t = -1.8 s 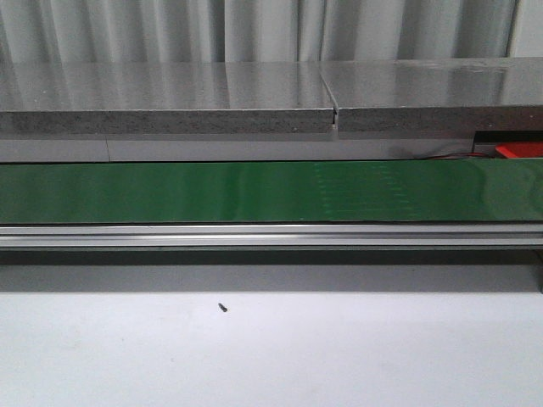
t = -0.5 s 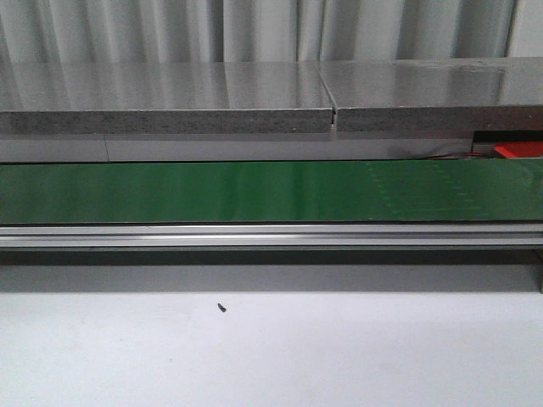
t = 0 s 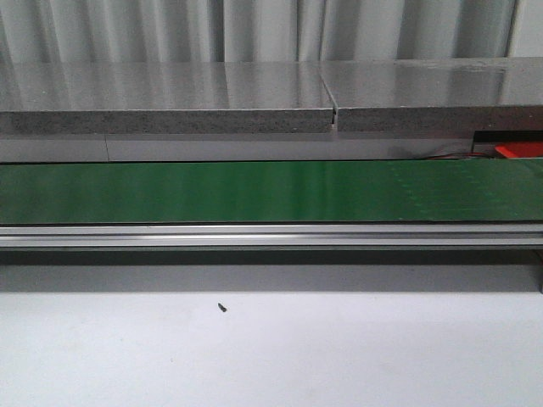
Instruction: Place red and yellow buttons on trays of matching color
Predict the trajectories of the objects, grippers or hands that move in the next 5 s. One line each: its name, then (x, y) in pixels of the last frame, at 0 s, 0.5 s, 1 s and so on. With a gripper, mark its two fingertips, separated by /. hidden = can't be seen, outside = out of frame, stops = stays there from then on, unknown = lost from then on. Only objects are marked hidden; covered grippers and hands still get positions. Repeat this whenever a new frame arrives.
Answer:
red push button: hidden hidden hidden hidden (4, 174) (15, 167) (31, 165) (52, 165) (72, 165) (94, 165) (119, 164)

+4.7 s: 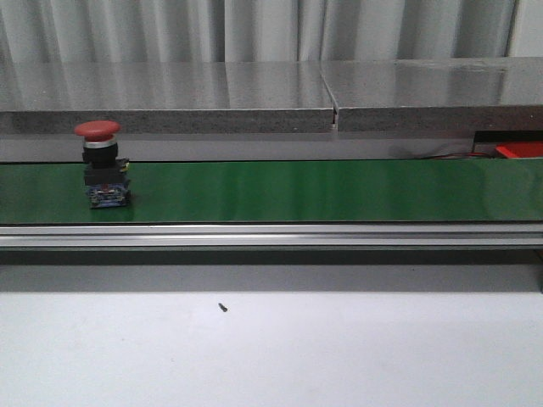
red push button: (103, 165) (129, 164) (154, 164) (180, 164) (204, 164) (227, 164) (251, 163) (274, 163) (296, 163) (319, 163) (345, 155)
yellow push button: hidden hidden hidden hidden (8, 159) (17, 158) (36, 158) (58, 158) (78, 157) (100, 157) (123, 157)
robot's right gripper: outside outside outside outside outside outside outside (418, 35)/(466, 40) (330, 107)/(380, 109) (302, 141)/(349, 137) (310, 139)/(336, 137)

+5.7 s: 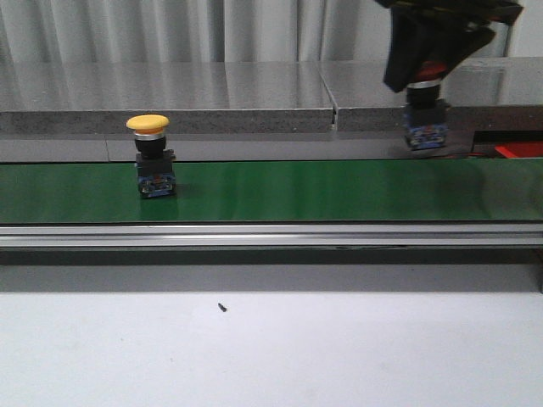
yellow push button: (153, 157) (175, 157) (196, 156) (219, 156) (243, 156) (263, 155) (281, 155) (306, 155) (329, 154) (348, 154) (358, 153)
robot's right gripper: (400, 83)/(426, 84) outside outside outside outside outside outside (488, 73)/(536, 82) (444, 117)/(487, 120) (362, 150)/(399, 149) (345, 146)/(368, 147)

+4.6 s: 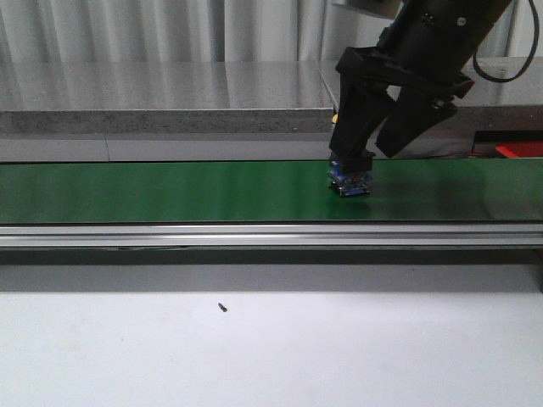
yellow push button: (352, 154) (359, 153) (460, 125) hidden hidden hidden hidden hidden hidden hidden hidden
robot's right gripper: (351, 148)/(388, 148) (345, 146)/(368, 147) (428, 111)/(454, 114) outside outside outside outside outside outside outside outside

